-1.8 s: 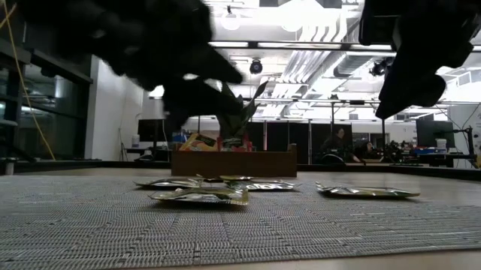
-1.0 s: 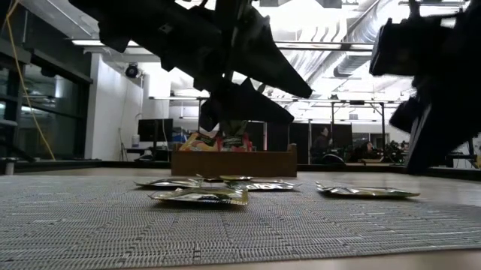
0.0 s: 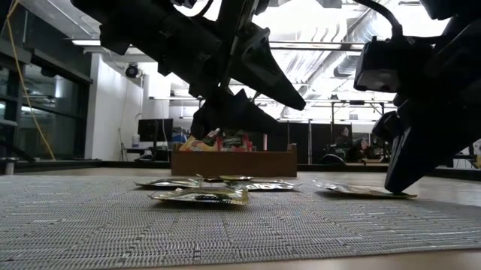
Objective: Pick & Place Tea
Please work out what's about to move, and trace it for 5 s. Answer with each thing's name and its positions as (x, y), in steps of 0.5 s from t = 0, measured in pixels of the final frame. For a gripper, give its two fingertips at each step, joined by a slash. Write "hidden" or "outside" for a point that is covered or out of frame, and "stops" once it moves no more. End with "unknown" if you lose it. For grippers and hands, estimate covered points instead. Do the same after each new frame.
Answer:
green tea packet: (363, 191) (353, 189) (347, 188) (346, 188) (341, 188) (334, 187) (321, 186) (322, 187) (322, 187) (298, 162) (277, 101)
green tea packet: (262, 185) (255, 185) (256, 185) (263, 184) (260, 184) (255, 184) (249, 184) stops
foil tea packet: (224, 178) (218, 178) (215, 178) (214, 178) (212, 178) (209, 178) (202, 178) stops
yellow tea packet: (201, 196) (190, 196) (183, 196) (181, 196) (175, 195) (169, 194) (161, 193) stops
foil tea packet: (169, 183) (161, 183) (156, 183) (155, 183) (152, 182) (147, 182) (141, 182) stops
grey woven placemat: (222, 216) (216, 216) (213, 216) (212, 216) (209, 215) (204, 213) (197, 210) stops
robot's left gripper: (285, 128)/(304, 102) (278, 137)/(298, 111) (284, 182)/(309, 156) (289, 179)/(315, 154) (287, 182)/(314, 156) (287, 182)/(314, 156) (286, 182)/(312, 158) (290, 178)/(291, 177) (291, 177)/(291, 177) (285, 138)/(285, 138) (249, 78)/(249, 78)
robot's right gripper: (391, 191)/(391, 191) (383, 210)/(383, 210) (381, 210)/(380, 210) (379, 210)/(379, 210) (374, 207)/(374, 207) (360, 201)/(360, 201) (342, 193)/(342, 193) (343, 193)/(343, 193) (347, 192)/(347, 192) (343, 165)/(343, 165) (392, 142)/(392, 142)

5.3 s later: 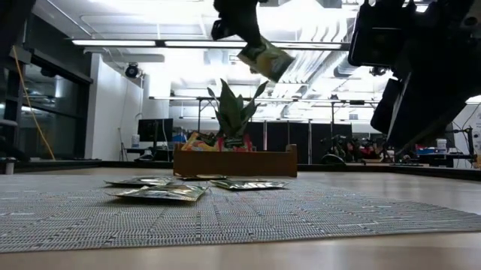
green tea packet: (266, 59) (260, 80) (265, 111) (266, 123) (266, 123) (264, 126) (262, 130) (264, 131) (267, 136) (269, 142) (272, 149)
robot's left gripper: (256, 46)/(256, 46) (254, 70)/(254, 70) (259, 108)/(259, 108) (269, 107)/(269, 107) (263, 110)/(263, 110) (260, 114)/(260, 114) (260, 116)/(260, 116) (262, 116)/(262, 116) (254, 133)/(254, 133) (255, 125)/(256, 127) (254, 104)/(257, 105)
robot's right gripper: (397, 144)/(397, 144) (443, 161)/(443, 161) (470, 169)/(470, 169) (472, 173)/(472, 173) (466, 172)/(466, 172) (465, 171)/(465, 171) (460, 170)/(460, 170) (461, 170)/(461, 170) (460, 169)/(460, 169) (460, 169)/(460, 169) (458, 166)/(458, 166)

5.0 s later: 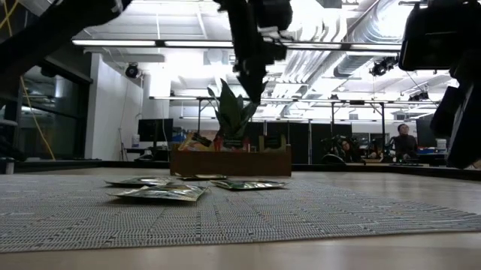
green tea packet: (248, 184) (248, 184) (248, 184) (248, 184) (248, 184) (248, 183) (248, 181) (245, 181) (245, 181) (245, 172) (247, 177)
robot's left gripper: (254, 104)/(257, 105) (241, 52)/(241, 52) (207, 21)/(207, 21) (194, 65)/(194, 65) (225, 100)/(225, 100) (230, 146)/(230, 146) (226, 150)/(226, 150) (213, 162)/(214, 161) (203, 172)/(226, 155) (223, 189)/(250, 166) (230, 184)/(244, 173)
robot's right gripper: (458, 166)/(458, 166) (425, 149)/(425, 149) (399, 129)/(399, 129) (332, 92)/(332, 92) (284, 123)/(284, 123) (281, 163)/(281, 163) (277, 184)/(277, 184) (280, 194)/(280, 194) (281, 196)/(281, 196) (276, 191)/(276, 191) (277, 192)/(277, 192)

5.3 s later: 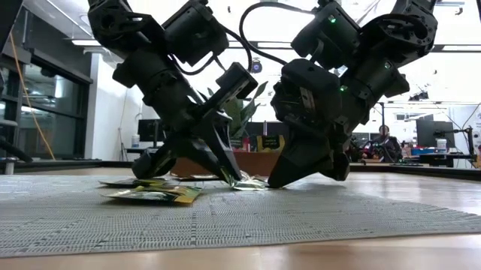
green tea packet: (249, 181) (250, 173) (259, 138) (276, 51) (272, 31) (268, 10) (266, 1) (265, 1) (263, 1) (257, 1) (293, 51)
robot's left gripper: (236, 180)/(237, 179) (236, 169)/(236, 169) (248, 137)/(248, 137) (264, 42)/(264, 42) outside outside outside outside outside (253, 2)/outside (253, 18)/outside
robot's right gripper: (278, 192)/(278, 192) (280, 192)/(280, 192) (285, 119)/(285, 119) outside outside outside outside outside outside outside (300, 32)/(300, 32)

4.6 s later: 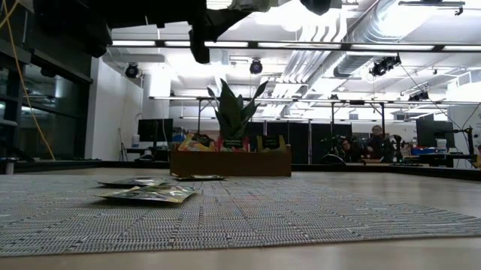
green tea packet: (256, 1) (293, 58) (292, 93) (280, 111) (267, 129) (266, 134) (267, 137) (268, 139) (268, 144) (268, 149) (268, 151)
robot's left gripper: (253, 4)/outside (251, 19)/outside outside outside outside outside outside outside outside (261, 5)/outside (219, 70)/(231, 32)
robot's right gripper: outside (309, 40)/(309, 40) (301, 78)/(301, 78) (287, 96)/(287, 96) (274, 114)/(274, 114) (278, 127)/(278, 127) (279, 126)/(279, 126) (275, 127)/(275, 127) (276, 141)/(276, 141) (271, 137)/(272, 138) (272, 95)/(273, 101)

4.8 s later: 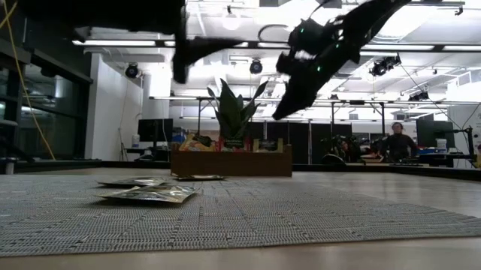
yellow tea packet: (150, 194) (150, 194) (150, 194) (150, 194) (150, 194) (150, 194) (150, 194) (148, 192) (145, 190) (137, 193) (132, 196)
robot's left gripper: (247, 34)/outside (184, 111)/(201, 83) (153, 140)/(176, 119) (140, 152)/(165, 132) (150, 161)/(175, 136) (152, 161)/(176, 137) (151, 162)/(175, 137) (151, 163)/(177, 140) (151, 177)/(179, 155) (161, 175)/(188, 154) (168, 171)/(194, 147)
robot's right gripper: (272, 119)/(274, 121) (267, 71)/(267, 77) (244, 98)/(244, 98) (219, 133)/(219, 133) (224, 147)/(224, 147) (219, 157)/(219, 157) (217, 170)/(217, 170) (221, 187)/(221, 187) (223, 189)/(223, 189) (223, 190)/(223, 190) (218, 187)/(218, 187)

